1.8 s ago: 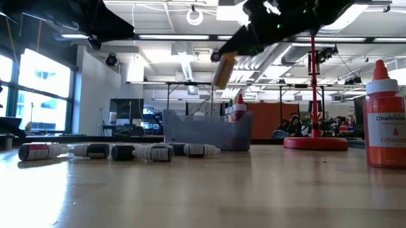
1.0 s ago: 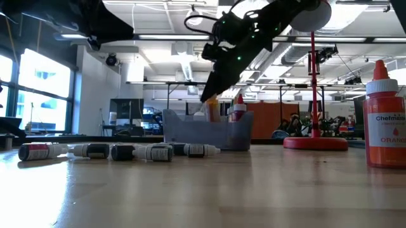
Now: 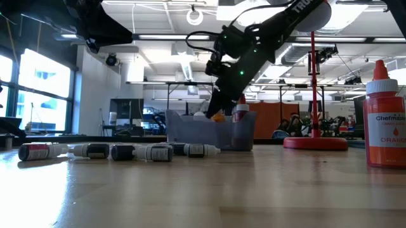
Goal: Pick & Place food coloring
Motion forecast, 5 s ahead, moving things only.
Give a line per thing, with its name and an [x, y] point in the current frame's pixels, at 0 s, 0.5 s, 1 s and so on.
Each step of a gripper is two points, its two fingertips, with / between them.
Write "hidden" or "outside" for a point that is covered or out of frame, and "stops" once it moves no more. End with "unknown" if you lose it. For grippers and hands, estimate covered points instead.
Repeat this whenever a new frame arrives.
orange food coloring bottle: [385, 120] [385, 120] [385, 120] [385, 120] [385, 120] [385, 120] [383, 120] [372, 121] [366, 122] [355, 109] [328, 88]
robot's right gripper: [208, 120]/[209, 119] [208, 120]/[209, 118] [217, 70]/[217, 71] [299, 41]/[285, 44] [379, 7]/[348, 19] [387, 59]/[344, 71] [405, 84]/[360, 92] [376, 81]/[348, 91] [372, 85]/[340, 96] [362, 94]/[337, 102] [334, 57]/[319, 64]

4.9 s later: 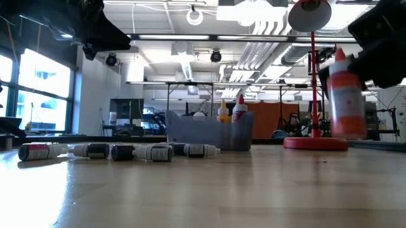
orange food coloring bottle: [346, 99] [257, 44] [236, 56] [230, 84] [225, 113] [224, 117] [224, 121] [222, 123] stops
gray plastic bin: [210, 132] [210, 132] [211, 132] [213, 132] [214, 132] [216, 132] [218, 132] stops
robot's left gripper: [131, 46]/[132, 41] [131, 47]/[132, 41] [131, 47]/[132, 41] [130, 50]/[130, 45] [130, 50]/[130, 45] [130, 50]/[130, 45] [130, 50]/[130, 45] [136, 54]/[136, 49] [164, 70]/[167, 67] [199, 102]/[205, 99] [213, 110]/[219, 108]
robot's right gripper: [347, 69]/[331, 76] [259, 10]/[255, 14] [209, 65]/[210, 65] [209, 89]/[211, 89] [217, 100]/[218, 99] [217, 101]/[218, 101] [218, 106]/[219, 106] [213, 113]/[214, 113] stops

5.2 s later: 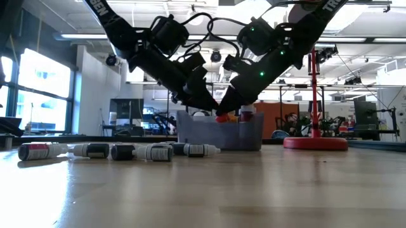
orange food coloring bottle: [225, 125] [220, 131] [216, 136] [214, 138] [214, 138] [214, 138] [211, 138] [208, 138] [204, 138] [200, 139] [200, 132]
gray plastic bin: [220, 132] [220, 132] [220, 132] [220, 132] [220, 132] [220, 132] [218, 132] [216, 132] [213, 132] stops
robot's left gripper: [213, 110]/[219, 108] [214, 111]/[219, 109] [215, 107]/[220, 105] [200, 102]/[201, 100] [203, 123]/[204, 121] [197, 128]/[198, 125] [196, 135]/[198, 133] [197, 138]/[199, 136] [194, 142]/[196, 142] [193, 142]/[194, 142] [194, 133]/[195, 133]
robot's right gripper: [215, 114]/[216, 113] [214, 115]/[216, 113] [219, 104]/[220, 101] [223, 51]/[222, 52] [233, 49]/[231, 50] [235, 52]/[233, 53] [235, 52]/[233, 54] [235, 50]/[233, 53] [236, 52]/[234, 55] [237, 48]/[233, 52] [236, 46]/[232, 51]

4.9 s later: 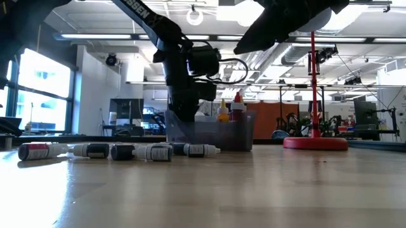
orange food coloring bottle: [200, 139] [199, 112] [195, 102] [191, 99] [187, 97] [187, 92] [191, 83] [214, 64] [254, 48] [273, 35] [276, 32]
robot's left gripper: [192, 141]/[193, 140] [185, 111]/[185, 110] [180, 96]/[176, 97] [187, 92]/[182, 94] [181, 89]/[177, 91] [172, 89]/[168, 91] [177, 75]/[171, 78] [190, 68]/[183, 74] [234, 46]/[230, 54] [249, 32]/[244, 42] [255, 26]/[247, 38]
robot's right gripper: [236, 47]/[233, 51] [236, 46]/[232, 51] [224, 63]/[224, 64] [216, 77]/[219, 76] [230, 63]/[233, 62] [260, 35]/[255, 41] [284, 21]/[278, 29] [291, 24]/[286, 32] [280, 29]/[272, 41] [281, 23]/[273, 48] [275, 9]/[266, 39]

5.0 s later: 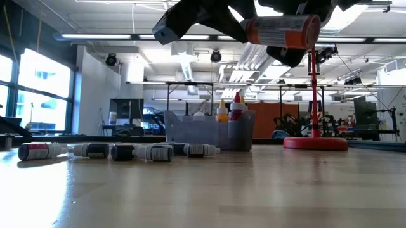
orange food coloring bottle: [277, 32] [279, 23] [278, 26] [275, 35] [264, 45] [244, 56] [234, 46] [232, 46] [232, 46] [225, 27] [223, 23]
robot's left gripper: [256, 25]/[248, 37] [258, 14]/[252, 26] [256, 13]/[250, 25] [257, 7]/[247, 29] outside/[237, 17] [194, 2]/[204, 18] [136, 16]/[147, 20] [178, 73]/[187, 68] [210, 33]/[217, 18] [219, 11]/outside [225, 10]/outside
robot's right gripper: [275, 9]/[265, 39] [270, 3]/[260, 33] [266, 10]/[257, 34] [271, 22]/[263, 42] [247, 41]/[245, 53] [236, 49]/[237, 55] [226, 40]/[227, 45] [225, 39]/[225, 45] [225, 39]/[225, 45] [219, 19]/[218, 28] [217, 10]/[216, 20]

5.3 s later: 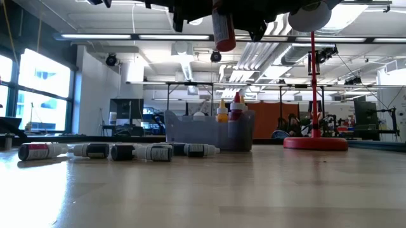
orange food coloring bottle: [223, 23] [223, 23] [217, 37] [213, 79] [214, 115] [219, 124] [221, 125] stops
robot's left gripper: [227, 6]/outside [228, 5]/outside [225, 15]/[229, 8] [209, 64]/[215, 63] [216, 108]/[223, 108] [221, 110]/[228, 109] [222, 113]/[234, 111] [227, 99]/[239, 97] [216, 71]/[229, 70] [195, 108]/[209, 109] [203, 119]/[216, 119]
robot's right gripper: [217, 10]/[216, 20] [216, 11]/[216, 21] [225, 38]/[226, 46] [237, 51]/[236, 56] [238, 50]/[237, 55] [239, 51]/[238, 56] [240, 53]/[238, 57] [241, 54]/[239, 58] [251, 67]/[248, 69] stops

